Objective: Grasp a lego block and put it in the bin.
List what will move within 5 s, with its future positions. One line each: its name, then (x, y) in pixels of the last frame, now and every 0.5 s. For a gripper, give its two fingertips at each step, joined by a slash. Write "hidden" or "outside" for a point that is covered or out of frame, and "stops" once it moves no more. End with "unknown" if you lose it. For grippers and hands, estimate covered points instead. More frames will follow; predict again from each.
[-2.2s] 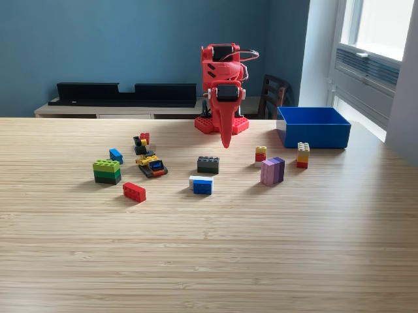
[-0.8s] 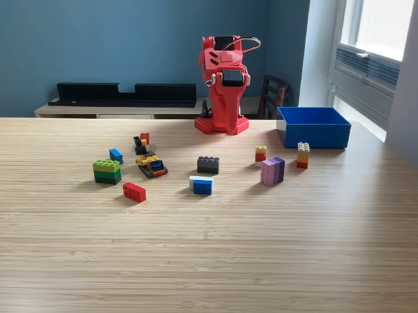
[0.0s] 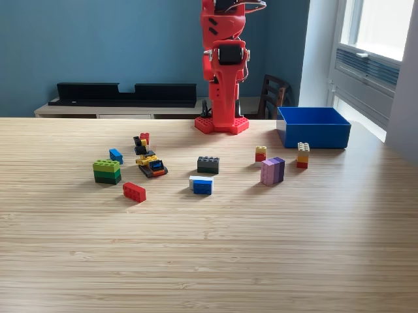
dark gray lego block: (208, 164) (208, 164) (208, 164) (209, 164) (210, 160) (222, 142) (264, 113) (304, 110) (312, 120) hidden hidden
gripper: (229, 113)/(229, 113) (219, 112)/(219, 113) (203, 140)/(198, 147) (204, 162)/(199, 171) (204, 173)/(202, 175) (205, 150)/(204, 152) (259, 122)/(261, 124) (310, 106)/(314, 107) (316, 98)/(321, 99) (314, 100)/(333, 102) (291, 112)/(291, 112)

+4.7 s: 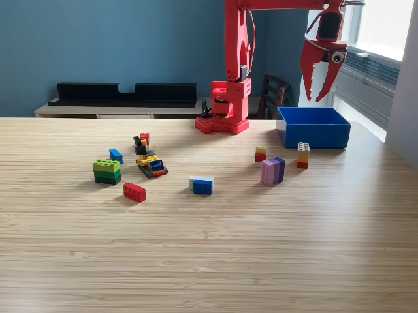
gripper: (313, 101)/(316, 102) (252, 117)/(252, 117) (205, 131)/(205, 131) (205, 136)/(205, 136) (208, 138)/(208, 138) (244, 140)/(245, 141) (255, 141)/(273, 146) (264, 148)/(286, 153) (260, 167)/(278, 178) (266, 175)/(277, 183) (272, 181)/(275, 183)

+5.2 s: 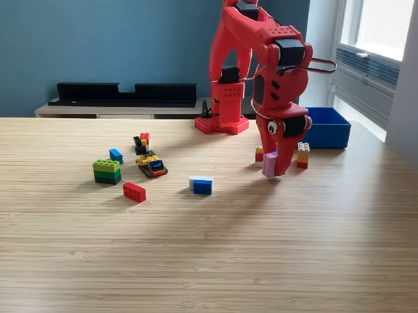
purple lego block: (273, 164) (298, 122) (317, 104) (313, 118) hidden hidden hidden hidden hidden hidden hidden
gripper: (273, 173)/(277, 176) (296, 131)/(301, 133) (313, 106)/(318, 107) (312, 104)/(337, 109) (307, 111)/(307, 111) (261, 134)/(261, 134) (255, 147)/(255, 147) (253, 147)/(253, 147) (248, 147)/(248, 147) (186, 139)/(186, 139) (137, 133)/(137, 133)

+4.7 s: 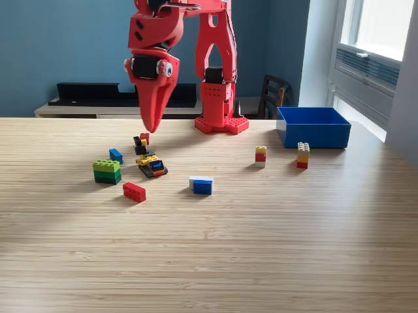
red lego brick: (134, 192) (134, 192) (134, 192) (134, 192) (134, 192) (134, 192) (135, 191) (140, 188) (169, 172) (240, 121) (303, 107)
gripper: (154, 133)/(154, 133) (133, 134)/(133, 134) (132, 146)/(122, 144) (129, 165)/(114, 166) (135, 180)/(120, 182) (134, 189)/(119, 193) (132, 195)/(128, 196) (135, 193)/(132, 194) (160, 180)/(157, 182) (229, 127)/(228, 128) (305, 115)/(308, 116)

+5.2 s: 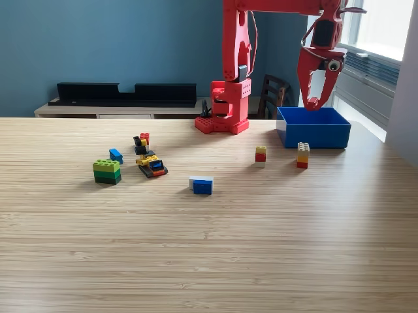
red lego brick: (313, 103) (308, 120) (306, 124) stops
gripper: (310, 110)/(313, 111) (309, 105)/(318, 106) (308, 107)/(312, 108) (271, 124)/(271, 124) (242, 129)/(242, 129) (240, 131)/(240, 131) (235, 134)/(235, 134) (283, 129)/(283, 129) (303, 125)/(304, 125) (306, 127)/(324, 127) (291, 135)/(319, 139)

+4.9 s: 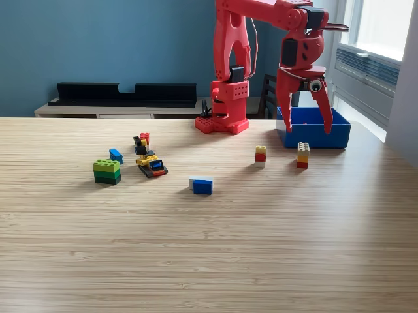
white, yellow and red lego stack: (303, 155) (303, 155) (303, 155) (303, 155) (301, 154) (299, 145) (317, 116) (326, 105) (328, 105) (320, 122) (318, 126)
gripper: (293, 134)/(320, 138) (289, 142)/(318, 145) (291, 145)/(321, 149) (289, 163)/(314, 170) (295, 164)/(301, 166) (292, 153)/(296, 155) (316, 122)/(321, 123) (325, 109)/(330, 110) (322, 108)/(339, 111) (325, 108)/(332, 110) (296, 122)/(296, 122)

